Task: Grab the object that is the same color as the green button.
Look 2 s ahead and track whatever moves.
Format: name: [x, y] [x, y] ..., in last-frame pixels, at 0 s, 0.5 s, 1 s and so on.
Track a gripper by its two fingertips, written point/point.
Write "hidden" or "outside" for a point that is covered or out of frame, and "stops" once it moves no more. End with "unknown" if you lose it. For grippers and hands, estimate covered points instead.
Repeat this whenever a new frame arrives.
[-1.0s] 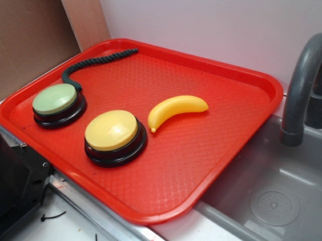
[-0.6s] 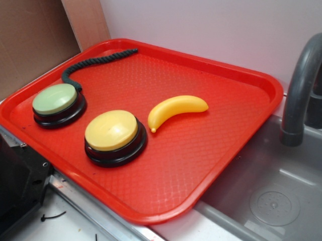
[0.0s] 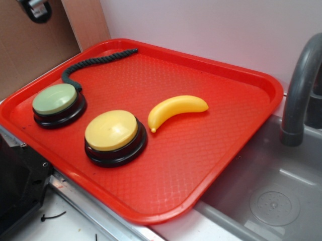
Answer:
robot's right gripper: [31, 1]/[46, 16] [70, 30]/[77, 45] [88, 48]/[95, 61] [99, 57]/[106, 71] [103, 60]/[106, 67]

